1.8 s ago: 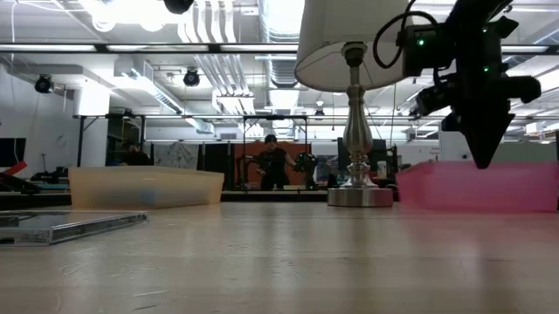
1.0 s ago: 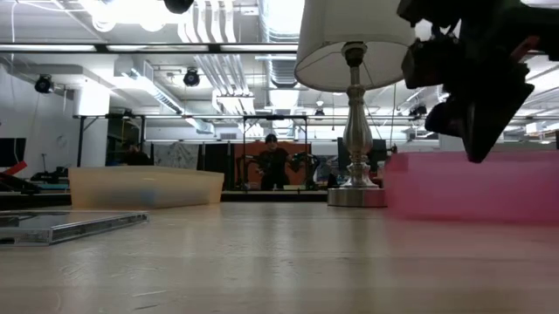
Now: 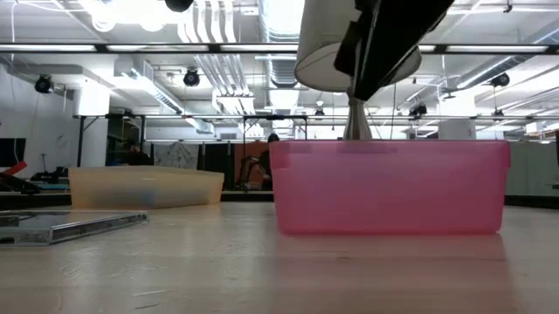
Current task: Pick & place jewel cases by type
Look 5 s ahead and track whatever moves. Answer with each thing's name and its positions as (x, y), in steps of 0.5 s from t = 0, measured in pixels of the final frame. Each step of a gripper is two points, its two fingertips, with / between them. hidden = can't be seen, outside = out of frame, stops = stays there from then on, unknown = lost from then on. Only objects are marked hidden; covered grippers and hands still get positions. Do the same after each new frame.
clear jewel case: hidden hidden (328, 56) (341, 87) (345, 135) (345, 160) hidden hidden hidden hidden hidden
robot's left gripper: outside outside (259, 5)/(259, 5) (299, 60)/(299, 60) (310, 97)/(310, 97) (314, 121)/(315, 120) (307, 128)/(319, 118) (306, 130)/(319, 118) (310, 1)/(310, 0) outside outside
robot's right gripper: (368, 85)/(361, 96) outside outside outside outside outside outside outside outside outside outside

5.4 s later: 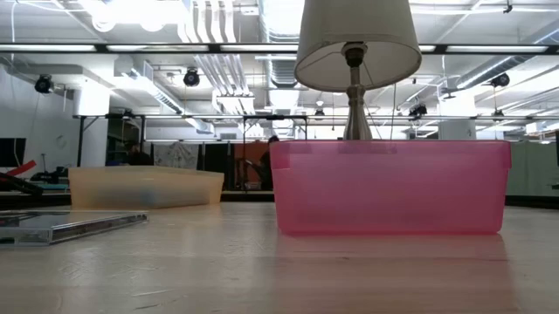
pink plastic bin: (390, 187) (390, 187) (390, 187) (390, 187) (340, 187) (321, 187) (319, 187) (313, 187) (306, 187) (285, 188) (282, 188)
robot's right gripper: outside (495, 30)/(495, 30) (530, 109)/(530, 109) (485, 162)/(485, 162) (419, 171)/(419, 171) (387, 159)/(387, 159) (423, 43)/(423, 43) (433, 122)/(433, 122) (362, 183)/(362, 183) (308, 171)/(308, 171) (329, 77)/(329, 77)

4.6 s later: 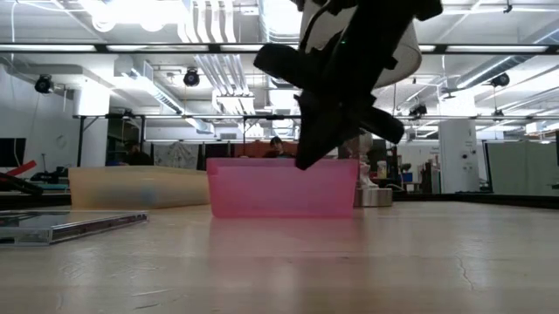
robot's right gripper: (299, 168)/(299, 168) (352, 23)/(352, 23) outside outside outside outside outside/(221, 5) (77, 7)/(118, 64) (57, 32)/(122, 109) (77, 105)/(152, 175) (100, 130)/(169, 189)

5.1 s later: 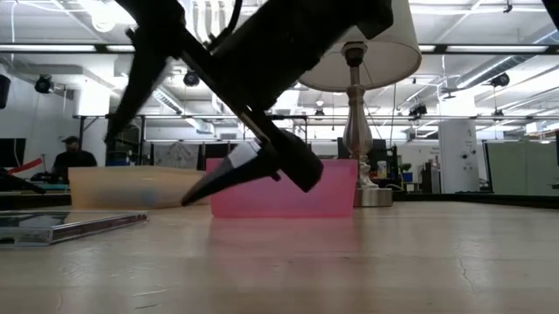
jewel case with black tray: (49, 226) (50, 226) (63, 226) (86, 226) (89, 226) (88, 223) (92, 208) (96, 189) (97, 179) (96, 175) (103, 141)
robot's left gripper: outside outside outside outside outside outside (1, 227)/(2, 227) outside (2, 225)/(2, 225) (5, 224)/(5, 224) outside
robot's right gripper: (111, 145)/(181, 199) (114, 190)/(187, 242) (111, 187)/(180, 239) (114, 189)/(181, 239) (104, 177)/(169, 229) (95, 160)/(160, 214) (64, 90)/(122, 156) (71, 96)/(126, 157) (80, 109)/(118, 151) (93, 123)/(108, 140) (100, 134)/(101, 136)

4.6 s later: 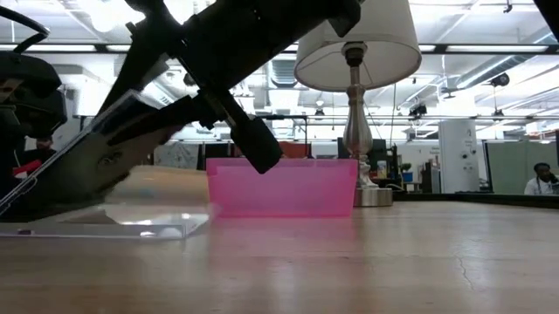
jewel case with black tray: (96, 174) (104, 133) (112, 91) (117, 65) hidden hidden hidden hidden hidden hidden hidden
robot's left gripper: (5, 224)/(5, 224) outside (11, 136)/(11, 136) (64, 23)/(64, 23) outside outside outside outside outside outside outside
robot's right gripper: (97, 129)/(108, 141) (98, 132)/(100, 134) (120, 27)/(121, 29) outside outside outside outside outside outside stops

